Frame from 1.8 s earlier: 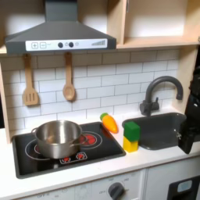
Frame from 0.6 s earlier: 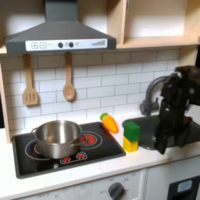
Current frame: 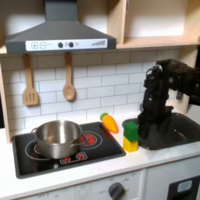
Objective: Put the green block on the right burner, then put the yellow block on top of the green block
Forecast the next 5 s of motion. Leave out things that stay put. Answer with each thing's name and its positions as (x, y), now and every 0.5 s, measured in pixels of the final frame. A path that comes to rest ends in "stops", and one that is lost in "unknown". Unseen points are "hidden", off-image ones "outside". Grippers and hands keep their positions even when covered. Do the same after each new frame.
green block: (132, 131) (132, 131) (132, 131) (132, 131) (132, 131) (132, 131) (131, 131) (131, 126) (123, 131) (115, 139) (108, 146)
gripper: (152, 132) (144, 130) (137, 128) (135, 130) (135, 131) (134, 133) (133, 132) (133, 126) (123, 128) (117, 141) (109, 146)

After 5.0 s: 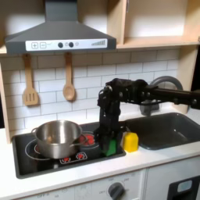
green block: (108, 146) (104, 144) (101, 143) stops
gripper: (109, 146) (102, 145) (104, 147) (111, 135) (132, 122) (165, 136) (170, 138) (170, 138) (170, 138) (162, 137) (144, 129)

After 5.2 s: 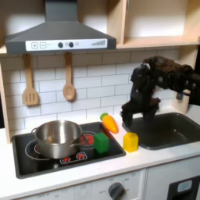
gripper: (136, 120) (117, 97) (104, 87) (95, 77) (90, 67) (85, 57) (77, 51) (73, 49) (72, 48) (75, 51) (84, 62)

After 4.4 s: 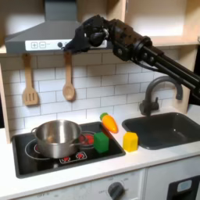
gripper: (73, 49) (82, 61) (92, 81) (102, 100) (117, 107) (122, 110) (122, 110) (122, 110) (108, 106) (83, 107) (69, 112)

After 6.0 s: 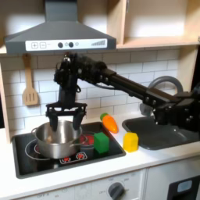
green block: (101, 143) (101, 143) (101, 143) (101, 143) (101, 143) (102, 143) (104, 142) stops
silver pot: (58, 139) (58, 139) (58, 139) (58, 139) (58, 139) (68, 138) (71, 138) (72, 138) (71, 137) (68, 136) (66, 134)
gripper: (64, 126) (60, 132) (56, 134) (56, 139) (61, 145) (71, 145) (72, 139) (65, 133) (63, 132) (62, 132) (59, 129)

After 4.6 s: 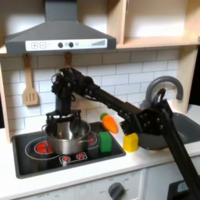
gripper: (61, 131) (59, 129) (64, 125) (74, 114) (94, 111) (110, 115) (123, 117) (130, 118) stops

